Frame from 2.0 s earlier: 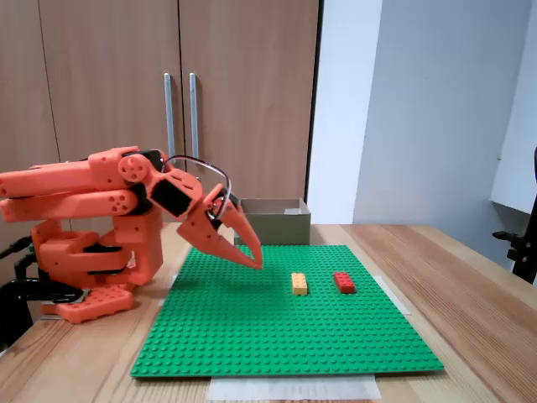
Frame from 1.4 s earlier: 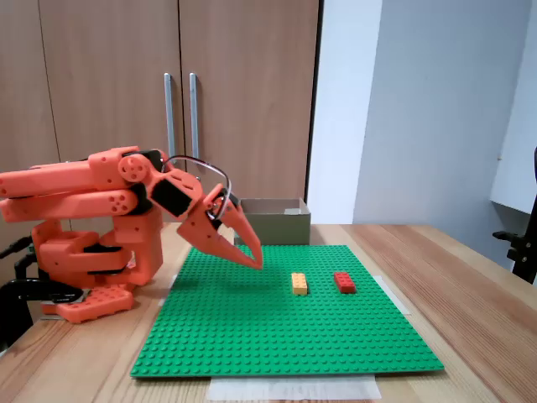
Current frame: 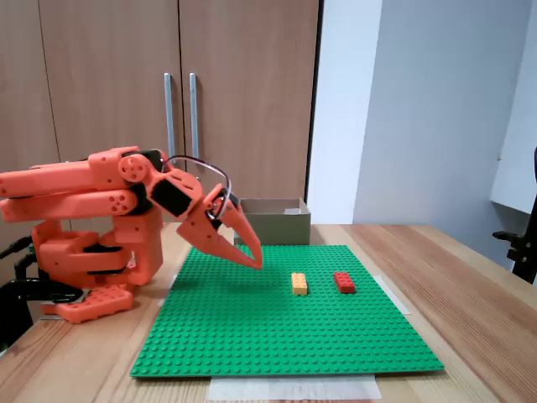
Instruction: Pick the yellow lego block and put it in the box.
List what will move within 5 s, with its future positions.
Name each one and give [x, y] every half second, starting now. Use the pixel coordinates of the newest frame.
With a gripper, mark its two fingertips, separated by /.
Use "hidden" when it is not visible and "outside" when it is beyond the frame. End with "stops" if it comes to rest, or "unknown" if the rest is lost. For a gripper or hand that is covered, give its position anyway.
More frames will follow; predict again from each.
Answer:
gripper: [254, 283]/[254, 283] [254, 280]/[254, 280] [257, 252]/[257, 252] [264, 226]/[264, 226] [275, 246]/[305, 244] [281, 255]/[319, 255] [280, 270]/[318, 270] [284, 278]/[322, 277] [283, 284]/[320, 282] [285, 289]/[319, 286] [290, 292]/[319, 288]

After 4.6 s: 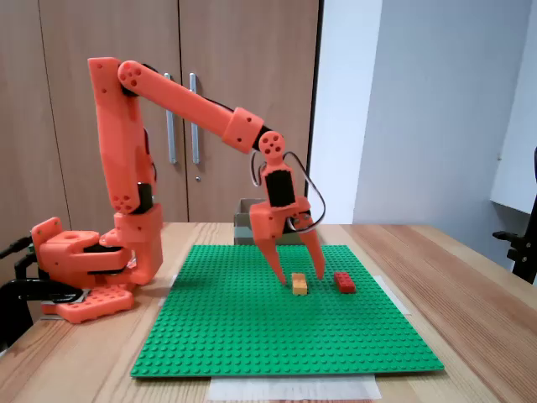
yellow lego block: [300, 284] [300, 284] [300, 284] [299, 284] [299, 284] [298, 284] [298, 274] [308, 239] [303, 208] [295, 179] [280, 165]
gripper: [287, 289]/[320, 286] [290, 292]/[317, 289] [293, 293]/[314, 290] [293, 292]/[308, 290] [294, 293]/[306, 292] [292, 293]/[303, 292] [293, 282]/[304, 281] [305, 248]/[315, 245] [295, 219]/[303, 215] [296, 177]/[303, 173] [278, 168]/[283, 164]

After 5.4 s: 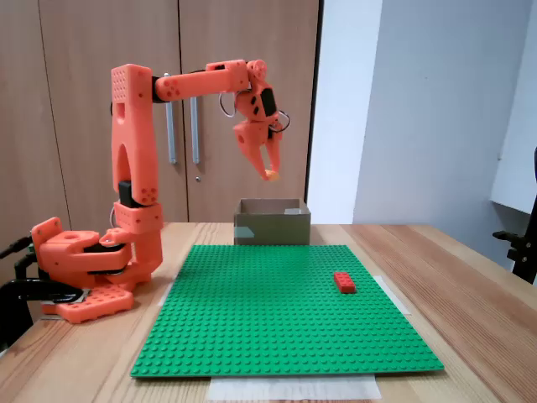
yellow lego block: [271, 175] [268, 191] hidden hidden hidden hidden hidden hidden hidden hidden hidden
gripper: [267, 179]/[273, 175] [263, 192]/[269, 189] [263, 216]/[268, 214] [265, 217]/[270, 214] [263, 226]/[268, 224] [264, 225]/[270, 222] [263, 225]/[275, 220] [264, 208]/[273, 204] [273, 193]/[277, 190] [300, 187]/[300, 187] [334, 205]/[334, 205]

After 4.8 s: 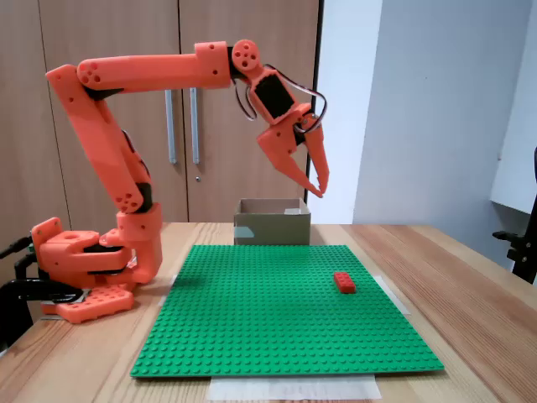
gripper: [325, 195]/[325, 195] [329, 212]/[329, 212] [308, 206]/[308, 206] [299, 196]/[299, 196] [284, 218]/[284, 218] [274, 242]/[274, 242] [264, 260]/[264, 260] [259, 273]/[259, 273] [257, 277]/[257, 277] stops

